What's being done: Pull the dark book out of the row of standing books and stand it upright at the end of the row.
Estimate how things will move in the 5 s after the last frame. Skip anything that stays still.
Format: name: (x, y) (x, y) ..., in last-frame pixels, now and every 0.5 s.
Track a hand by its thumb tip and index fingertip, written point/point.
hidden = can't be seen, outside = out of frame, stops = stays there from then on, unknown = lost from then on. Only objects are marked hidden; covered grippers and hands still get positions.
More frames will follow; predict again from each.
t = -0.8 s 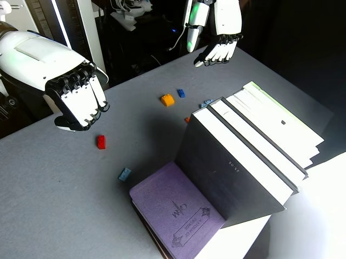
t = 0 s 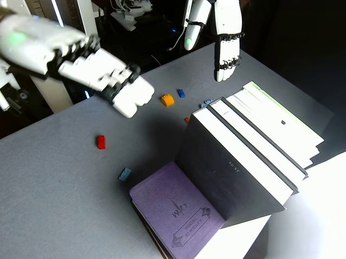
dark hardcover book: (236, 159) (236, 159) (236, 159) (236, 159) (236, 159) (234, 157) (226, 146) (218, 135) (207, 126) (198, 123) (194, 127)
left robot hand: (111, 78)/(151, 91) (133, 67)/(173, 94) (162, 60)/(203, 94) (185, 63)/(225, 100) (190, 66)/(229, 101) (183, 64)/(222, 98) (167, 60)/(205, 90) (154, 57)/(190, 83) (147, 55)/(179, 79) (139, 58)/(165, 80) (134, 65)/(156, 85)
right robot hand: (188, 48)/(219, 79) (186, 53)/(223, 82) (196, 52)/(232, 82) (207, 48)/(241, 80) (209, 47)/(244, 79) (211, 49)/(246, 77) (209, 50)/(242, 78) stops

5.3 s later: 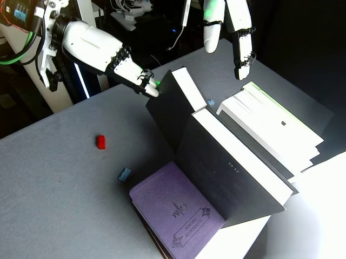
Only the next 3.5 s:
dark hardcover book: (193, 131) (192, 139) (191, 142) (192, 143) stops
left robot hand: (131, 69)/(155, 88) (134, 81)/(155, 103) (130, 88)/(152, 107) (131, 84)/(154, 105) (130, 80)/(151, 105) (115, 79)/(131, 113) (105, 78)/(108, 113) (104, 78)/(92, 106)
right robot hand: (210, 51)/(240, 78) (210, 51)/(240, 78) (210, 51)/(240, 78) (210, 51)/(240, 78) (211, 51)/(239, 78) (211, 51)/(239, 78) (208, 52)/(228, 75) (204, 53)/(214, 70)

